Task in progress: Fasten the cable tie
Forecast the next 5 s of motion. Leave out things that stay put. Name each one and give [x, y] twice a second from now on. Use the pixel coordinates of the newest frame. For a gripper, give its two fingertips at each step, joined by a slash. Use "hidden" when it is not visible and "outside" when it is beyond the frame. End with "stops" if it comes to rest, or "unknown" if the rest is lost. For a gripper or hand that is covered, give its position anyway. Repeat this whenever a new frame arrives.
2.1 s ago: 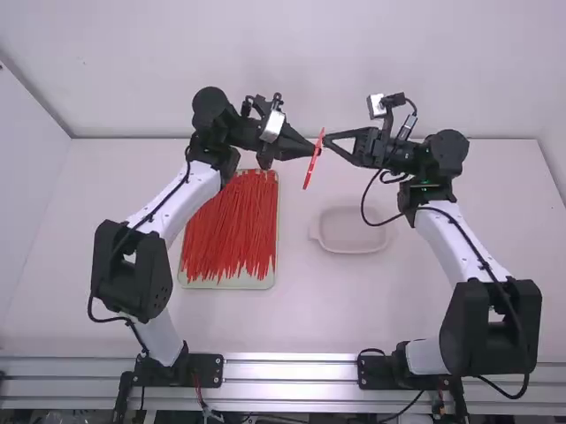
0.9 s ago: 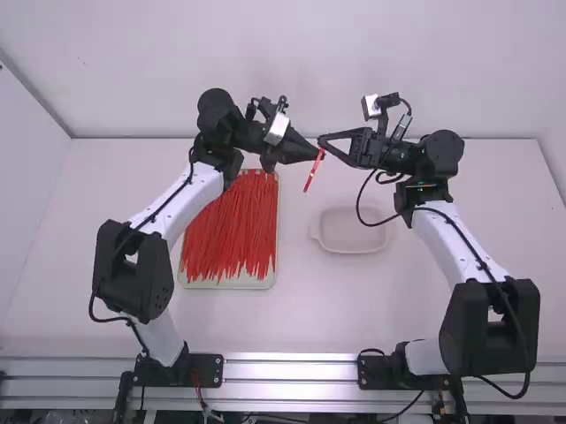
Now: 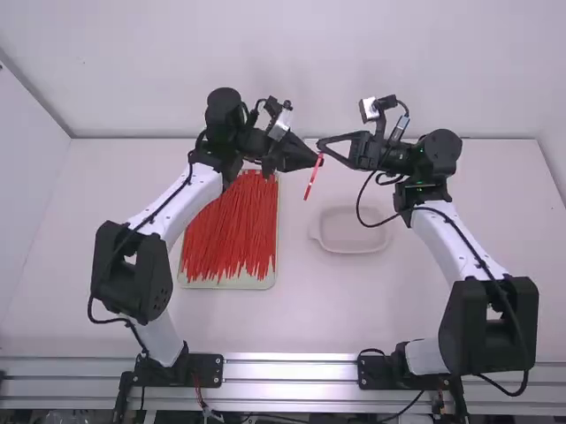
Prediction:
red cable tie: [315, 172] [318, 172] [321, 172] [324, 172] [317, 141] [310, 110] [327, 116] [325, 114] [339, 125] [353, 156] [359, 185]
robot's left gripper: [322, 162]/[322, 162] [317, 186]/[317, 186] [311, 214]/[311, 214] [312, 208]/[312, 208] [301, 172]/[301, 172] [301, 154]/[301, 154] [315, 159]/[315, 159] [319, 142]/[311, 168] [298, 142]/[297, 153] [293, 169]/[296, 175] [287, 185]/[294, 192]
robot's right gripper: [319, 143]/[319, 143] [321, 144]/[321, 144] [326, 144]/[326, 144] [332, 137]/[329, 138] [336, 140]/[331, 140] [311, 144]/[307, 140] [310, 134]/[309, 132] [309, 138]/[309, 138] [324, 146]/[324, 146] [341, 173]/[341, 173] [348, 200]/[348, 200]

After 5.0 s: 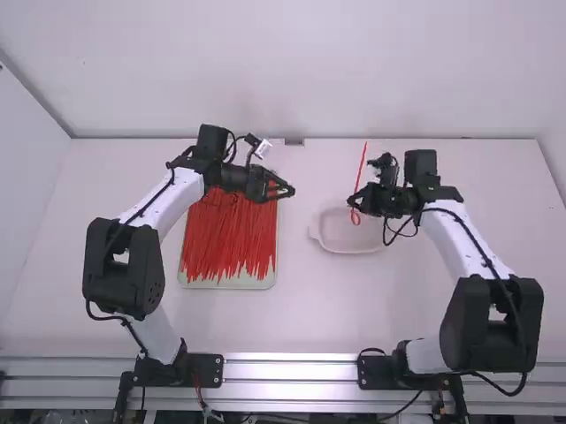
red cable tie: [359, 185] [350, 203] [343, 218] [344, 219] [345, 220] [348, 221] [349, 222] stops
robot's left gripper: [287, 185]/[294, 192] [287, 183]/[294, 193] [286, 183]/[294, 192] [282, 184]/[293, 193] [259, 182]/[272, 187] [250, 180]/[263, 185] [238, 183]/[253, 189] [219, 186]/[229, 191] [201, 218]/[201, 218] [189, 243]/[189, 243] [189, 248]/[189, 248]
robot's right gripper: [348, 200]/[348, 200] [341, 210]/[341, 210] [328, 218]/[357, 220] [336, 214]/[369, 217] [339, 226]/[375, 228] [347, 222]/[380, 222] [392, 219]/[416, 220] [401, 223]/[412, 223] [402, 244]/[402, 244] [403, 247]/[403, 247] [408, 242]/[408, 242]

